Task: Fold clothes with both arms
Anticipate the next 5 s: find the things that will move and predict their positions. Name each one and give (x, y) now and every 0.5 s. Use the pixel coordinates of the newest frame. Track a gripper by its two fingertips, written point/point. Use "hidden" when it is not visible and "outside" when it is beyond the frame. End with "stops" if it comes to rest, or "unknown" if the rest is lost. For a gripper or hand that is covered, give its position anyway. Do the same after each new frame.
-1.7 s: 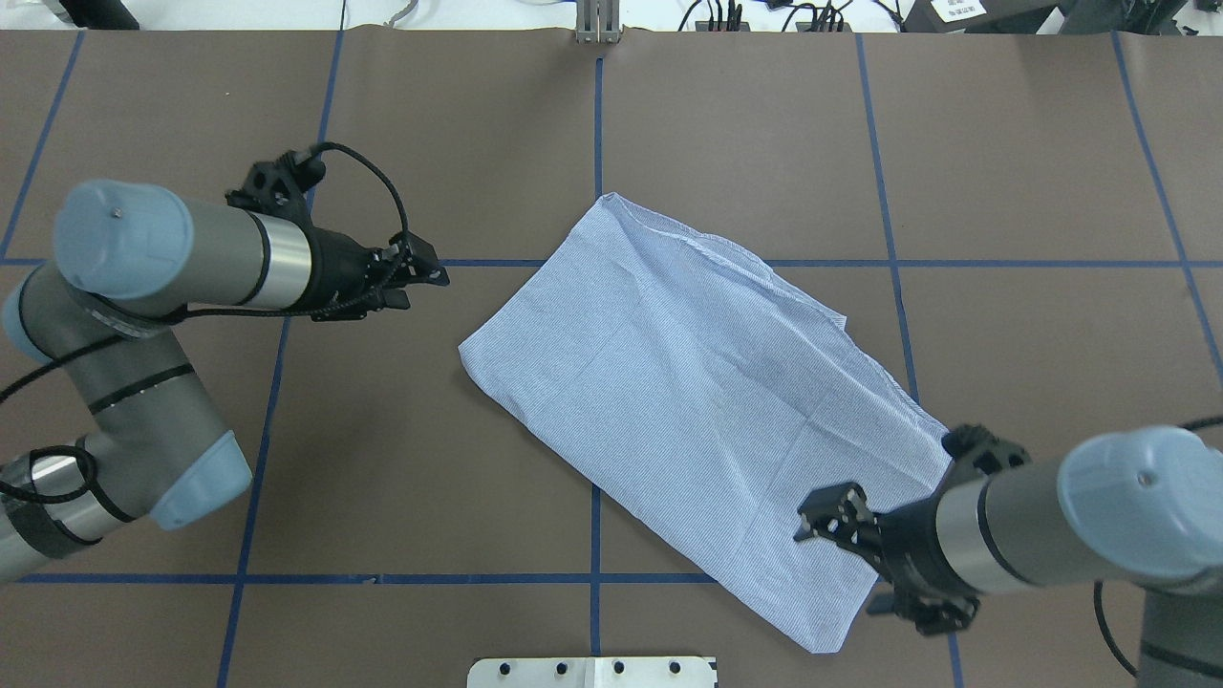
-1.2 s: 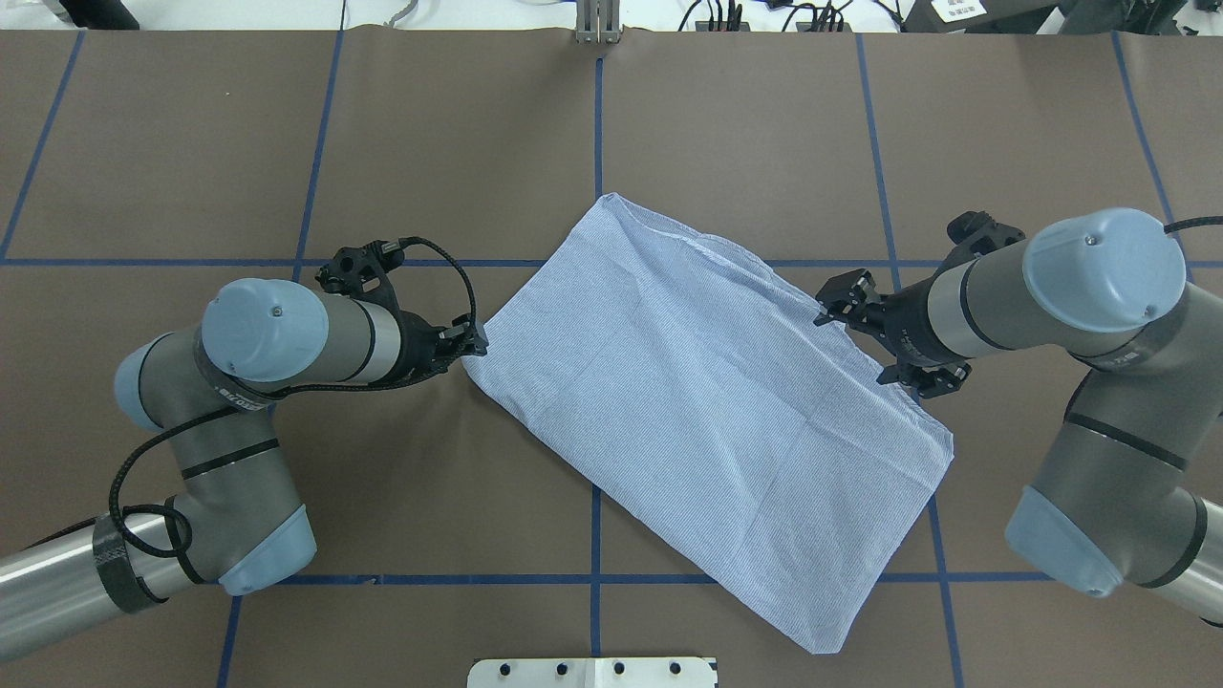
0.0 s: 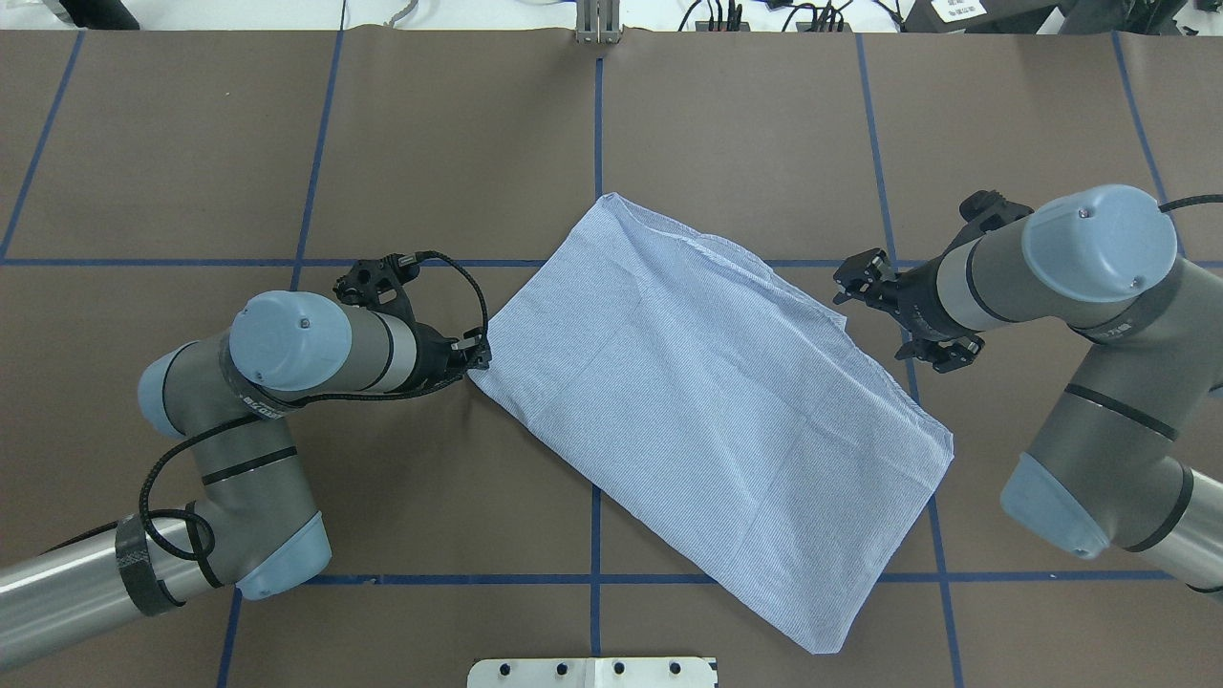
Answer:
light blue striped shirt: (703, 415) (684, 403) (598, 347) (563, 319) stops
robot's left gripper: (473, 360)/(485, 355) (435, 289)/(435, 289) (400, 164)/(401, 164) (416, 107)/(429, 107) (353, 130)/(391, 129) (330, 147)/(371, 144) stops
robot's right gripper: (842, 298)/(899, 348) (844, 298)/(900, 348) (841, 295)/(898, 345) (797, 306)/(854, 356) (710, 389)/(760, 443) (681, 454)/(725, 513) (668, 425)/(707, 486) (665, 422)/(702, 482) (669, 432)/(707, 490) stops

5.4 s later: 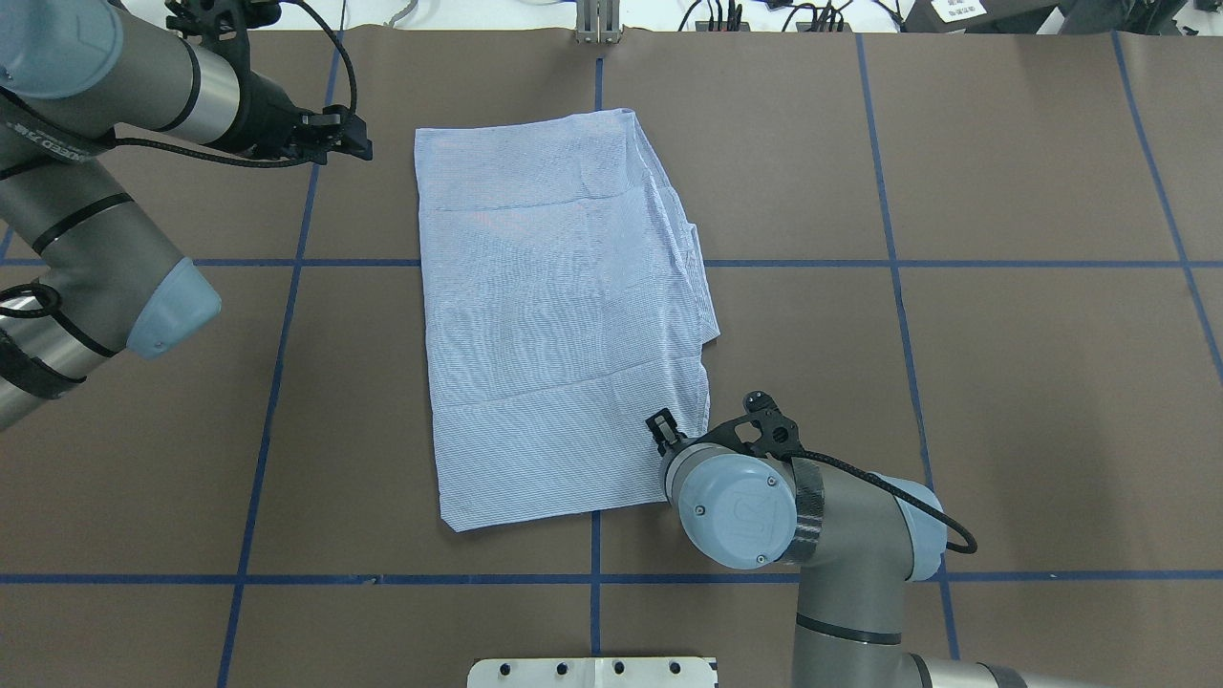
light blue striped shirt: (562, 317) (566, 325) (570, 333) (574, 341) (576, 352) (577, 355) (577, 355) (577, 355) (577, 357) (579, 365) (574, 338)
robot's left gripper: (327, 155)/(370, 151) (326, 154)/(368, 150) (349, 175)/(391, 166) (449, 308)/(486, 287) (454, 464)/(488, 438) (443, 542)/(475, 513) (437, 555)/(468, 526) (430, 560)/(460, 533) (447, 549)/(448, 548) (456, 548)/(456, 547) (438, 445)/(438, 445)
robot's right gripper: (663, 437)/(694, 486) (668, 452)/(671, 458) (669, 440)/(670, 443) (671, 478)/(672, 481) (670, 496)/(672, 499) (670, 497)/(672, 500) (669, 498)/(671, 501) (668, 497)/(670, 500) (667, 497)/(669, 500) (678, 489)/(679, 493) (696, 419)/(698, 423)

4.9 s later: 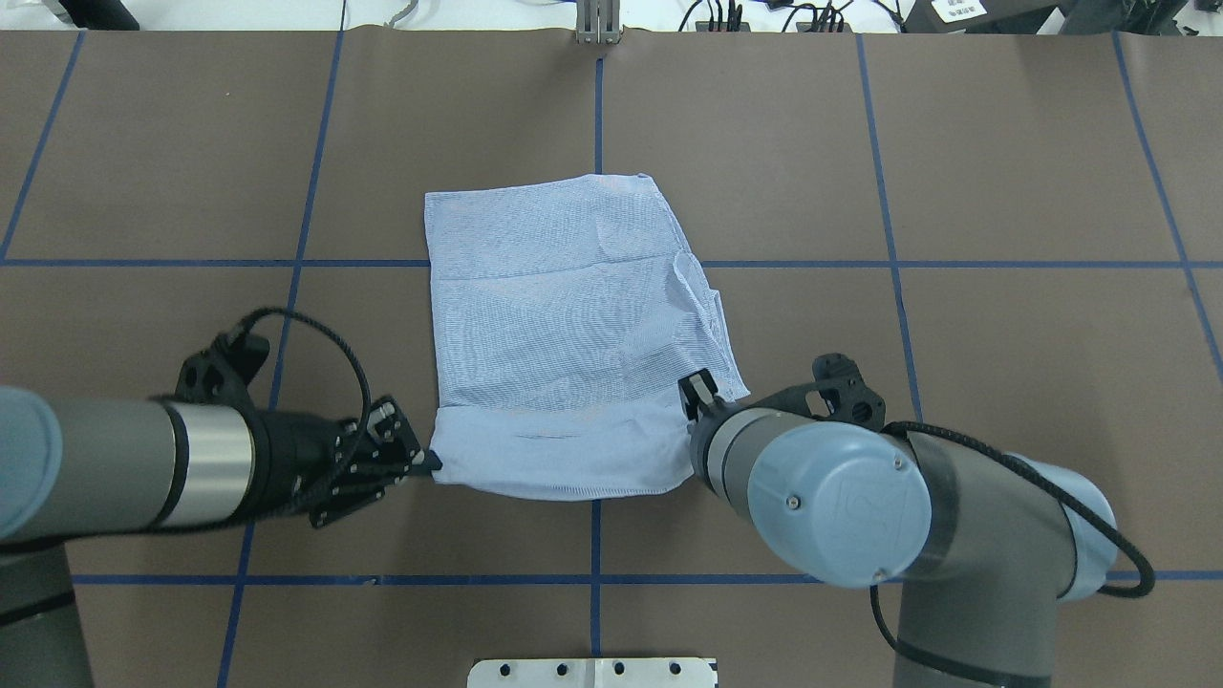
light blue striped shirt: (575, 340) (569, 317) (562, 294) (556, 272) (556, 259) stops
robot's left gripper: (439, 465)/(439, 465) (449, 294)/(449, 294) (423, 231)/(423, 230) (423, 203)/(423, 203) (418, 194)/(418, 193) (405, 173)/(423, 154) (398, 167)/(421, 146) (297, 208)/(326, 199) (112, 217)/(147, 229) outside outside
robot's right gripper: (696, 432)/(697, 435) (669, 293)/(671, 297) (632, 202)/(633, 205) (622, 184)/(623, 187) (619, 182)/(621, 184) (624, 126)/(648, 167) (655, 106)/(695, 159) (803, 107)/(856, 148) (1021, 149)/(1088, 173) (1212, 242)/outside outside

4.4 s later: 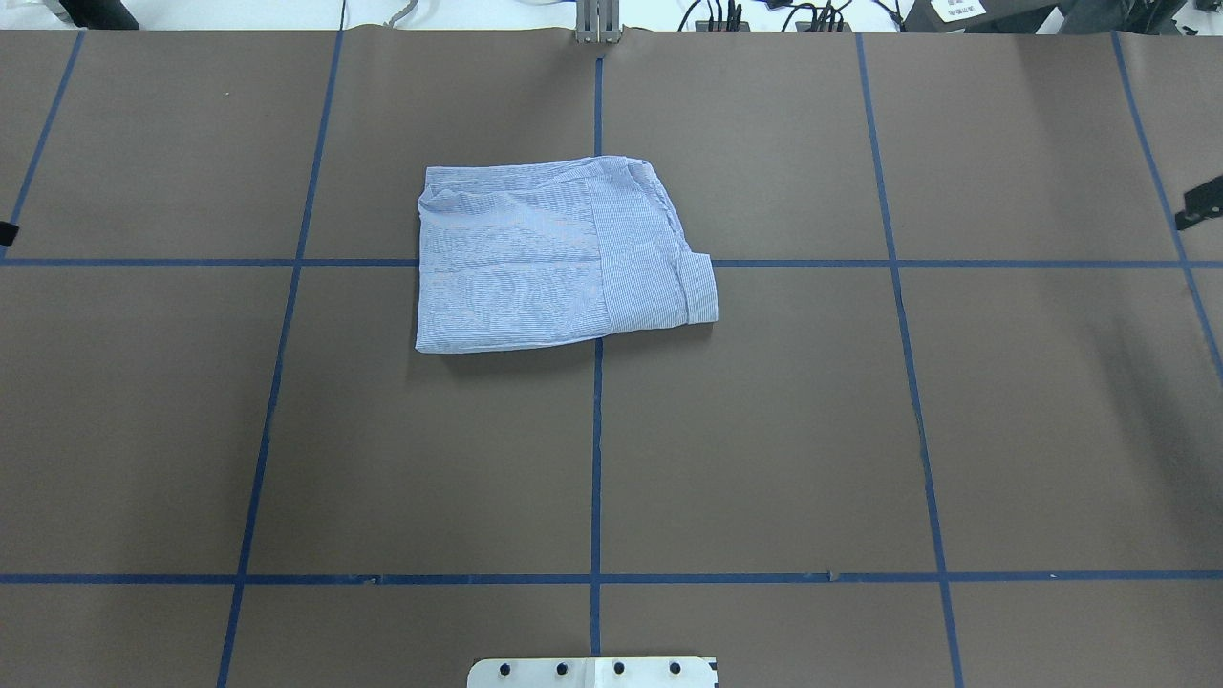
robot's left gripper: outside/(15, 233) outside outside outside outside outside outside outside outside stops
robot's right gripper: (1173, 219)/outside outside outside outside outside outside outside outside outside outside outside

